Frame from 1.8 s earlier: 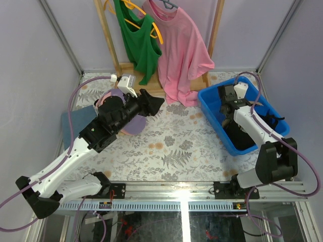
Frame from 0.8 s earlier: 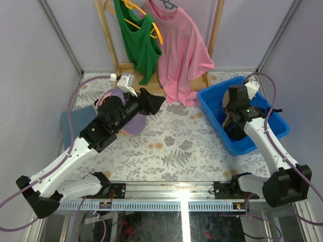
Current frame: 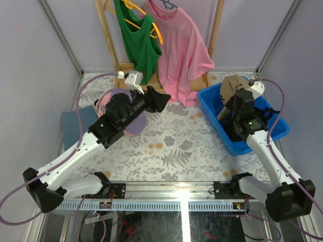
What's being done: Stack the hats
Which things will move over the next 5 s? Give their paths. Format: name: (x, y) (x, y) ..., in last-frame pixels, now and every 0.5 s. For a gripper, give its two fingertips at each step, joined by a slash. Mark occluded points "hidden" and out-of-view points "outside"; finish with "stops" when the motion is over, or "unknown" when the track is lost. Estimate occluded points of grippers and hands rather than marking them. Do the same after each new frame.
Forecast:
tan baseball cap: (234, 94) (236, 86) (235, 82) (223, 78) (212, 72) (203, 70) (197, 71) (180, 72) (161, 74) (142, 75) (133, 78)
robot's left gripper: (161, 93)/(170, 95) (164, 95)/(174, 97) (167, 96)/(177, 98) (167, 97)/(177, 100) (170, 103)/(179, 108) (165, 101)/(169, 107) (167, 95)/(168, 99) (171, 89)/(169, 94) (163, 96)/(163, 96) (147, 90)/(147, 90) (141, 91)/(141, 91)
robot's right gripper: (233, 99)/(233, 99) (235, 93)/(235, 93) (238, 92)/(238, 92) (231, 91)/(231, 91) (228, 85)/(228, 85) (221, 84)/(221, 84) (222, 85)/(222, 85) (205, 91)/(205, 91) (196, 91)/(196, 91) (193, 94)/(190, 95) (166, 113)/(165, 115)

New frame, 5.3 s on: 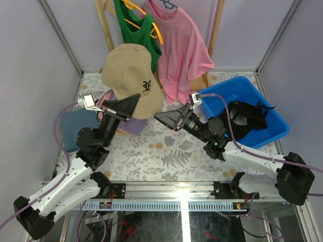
tan baseball cap: (132, 80) (126, 85) (121, 90) (119, 90) (122, 89) (123, 92) (126, 91) (128, 92) (130, 95) (130, 98) (129, 99)
robot's left gripper: (140, 93)/(140, 93) (136, 97)/(136, 97) (129, 103)/(130, 103) (121, 106)/(126, 107) (104, 105)/(111, 101) (101, 101)/(110, 93) (100, 93)/(106, 85) (104, 89)/(105, 82) (103, 89)/(101, 83) (95, 91)/(92, 84) (94, 92)/(93, 86)
robot's right gripper: (155, 114)/(155, 115) (145, 112)/(145, 112) (140, 115)/(140, 115) (139, 113)/(139, 113) (142, 110)/(142, 110) (144, 113)/(144, 113) (150, 114)/(150, 114) (157, 116)/(157, 116) (159, 122)/(159, 122) (160, 123)/(160, 123) (157, 123)/(157, 123)

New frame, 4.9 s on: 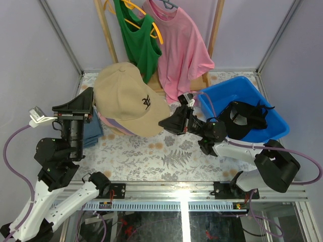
tan baseball cap: (130, 99) (128, 93) (124, 96) (121, 97) (119, 99) (123, 97) (130, 100) (132, 102) (131, 101) (131, 103) (130, 106)
robot's left gripper: (94, 90)/(93, 87) (92, 98)/(89, 88) (109, 93)/(97, 84) (109, 92)/(88, 87) (93, 90)/(88, 90) (89, 94)/(88, 94) (114, 101)/(114, 101) (113, 103)/(113, 103) (109, 99)/(109, 98) (107, 98)/(107, 97) (106, 102)/(106, 102)
robot's right gripper: (158, 123)/(158, 123) (157, 118)/(157, 118) (154, 121)/(154, 121) (153, 123)/(153, 123) (152, 124)/(152, 124) (148, 118)/(148, 118) (150, 113)/(150, 113) (151, 114)/(151, 114) (152, 114)/(152, 114) (151, 115)/(151, 115) (152, 118)/(152, 118)

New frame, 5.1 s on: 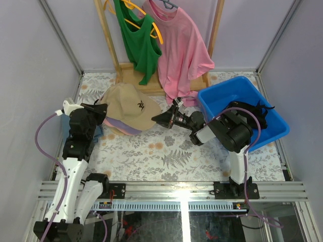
tan baseball cap: (130, 107) (129, 109) (127, 110) (126, 110) (125, 111) stops
robot's left gripper: (105, 104)/(105, 104) (105, 108)/(105, 107) (105, 109)/(105, 109) (100, 109)/(101, 108) (101, 110)/(101, 110) (101, 110)/(101, 109) (101, 110)/(101, 109) (101, 110)/(101, 109) (100, 111)/(100, 110) (100, 112)/(100, 111) (99, 115)/(100, 113)
robot's right gripper: (152, 118)/(152, 119) (152, 121)/(152, 121) (151, 122)/(151, 123) (154, 124)/(154, 125) (155, 125)/(156, 126) (153, 122)/(154, 125) (150, 121)/(150, 124) (146, 121)/(146, 121) stops

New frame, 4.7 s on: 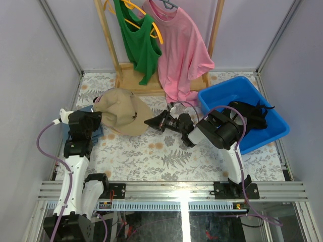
tan baseball cap: (123, 112) (123, 112) (123, 111) (123, 111) (123, 111) (123, 111) (123, 110) (124, 108) (124, 106) (125, 106) (123, 104)
robot's left gripper: (99, 113)/(100, 112) (99, 116)/(100, 113) (96, 118)/(98, 112) (94, 113)/(95, 106) (97, 105)/(100, 95) (98, 103)/(101, 96) (97, 100)/(100, 95) (96, 98)/(98, 95) (96, 98)/(98, 95) (95, 101)/(97, 97) (93, 106)/(96, 100)
robot's right gripper: (145, 123)/(145, 123) (145, 123)/(145, 123) (145, 122)/(145, 122) (145, 122)/(145, 122) (145, 122)/(146, 123) (145, 121)/(145, 122) (145, 121)/(145, 122) (146, 118)/(147, 120) (146, 117)/(147, 118) (147, 116)/(148, 117) (146, 112)/(146, 113)

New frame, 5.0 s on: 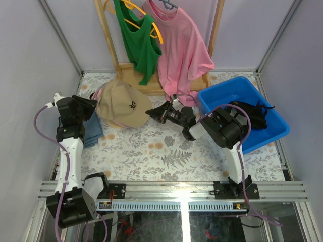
tan baseball cap: (123, 103) (120, 99) (114, 80) (114, 87) (117, 96) (119, 97) (120, 97) (122, 99) (122, 101) stops
robot's left gripper: (94, 106)/(96, 100) (88, 109)/(91, 102) (81, 111)/(84, 101) (80, 112)/(83, 101) (80, 109)/(82, 97) (88, 102)/(90, 92) (91, 104)/(94, 94) stops
robot's right gripper: (146, 112)/(146, 113) (143, 105)/(143, 105) (141, 89)/(141, 90) (139, 94)/(139, 94) (141, 102)/(141, 103) (143, 103)/(143, 104) (143, 103)/(143, 103) (147, 106)/(147, 106) (148, 109)/(148, 109) (146, 111)/(146, 111) (145, 113)/(145, 114)

